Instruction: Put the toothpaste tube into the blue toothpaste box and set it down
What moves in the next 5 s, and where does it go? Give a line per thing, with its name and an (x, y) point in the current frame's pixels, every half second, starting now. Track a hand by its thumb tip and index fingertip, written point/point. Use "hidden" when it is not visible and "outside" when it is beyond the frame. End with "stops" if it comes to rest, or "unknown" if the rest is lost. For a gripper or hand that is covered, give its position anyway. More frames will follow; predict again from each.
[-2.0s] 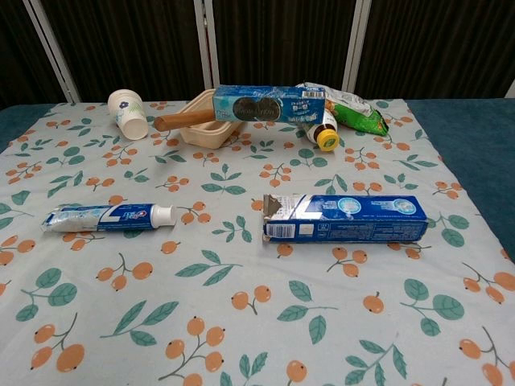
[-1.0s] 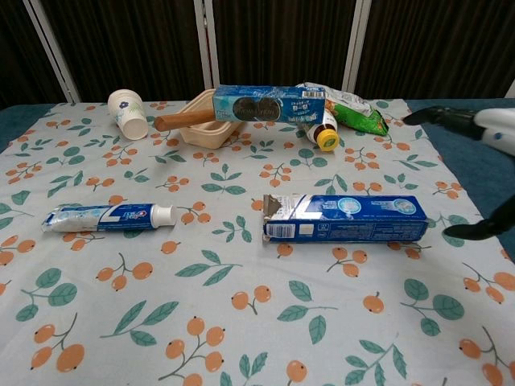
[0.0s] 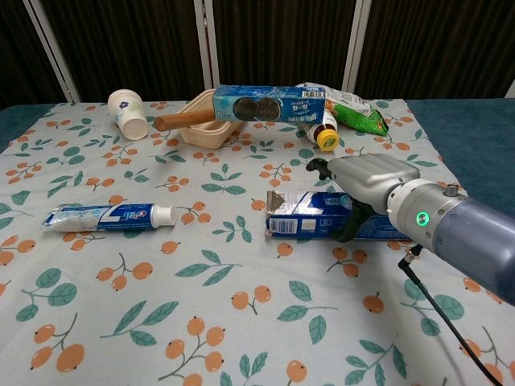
blue toothpaste box: (348, 216) (351, 213) (354, 190) (372, 162) (395, 147) (404, 142) (407, 127) (411, 129) (416, 136) (420, 133) (421, 117)
toothpaste tube with white cap: (109, 218) (109, 218) (109, 218) (109, 218) (109, 218) (109, 222) (126, 144) (182, 62) (235, 42) (260, 59) (313, 40)
left robot hand: outside outside outside (32, 242)/(76, 178) (80, 234)/(107, 191) (101, 236)/(110, 209) (115, 156)/(123, 130) (164, 72)/(179, 45) (214, 51)/(231, 23) (237, 65)/(255, 38) (285, 46)/(305, 18)
right robot hand: (332, 236)/(307, 168) (334, 223)/(321, 187) (334, 198)/(321, 159) (348, 169)/(335, 128) (370, 154)/(357, 113) (380, 149)/(367, 106) (383, 133)/(372, 92) (388, 137)/(376, 94) (392, 143)/(382, 99) (398, 139)/(388, 96) (403, 120)/(401, 75)

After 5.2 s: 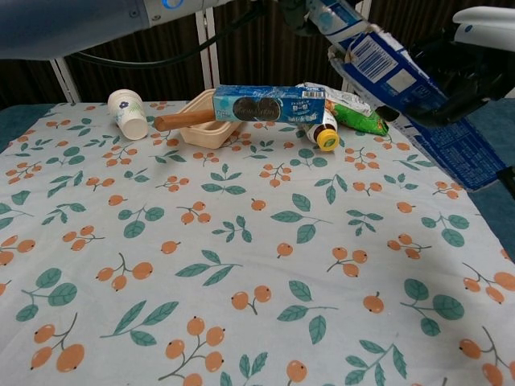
blue toothpaste box: (420, 109) (438, 81) (459, 50) (478, 32) hidden hidden hidden hidden hidden (429, 240) (409, 261)
toothpaste tube with white cap: (344, 26) hidden (385, 18) hidden hidden hidden hidden hidden hidden hidden hidden
right robot hand: (406, 110)/(407, 64) (430, 80)/(445, 31) (454, 54)/(468, 6) outside outside outside outside outside outside (400, 232)/(394, 176) (431, 244)/(411, 160)

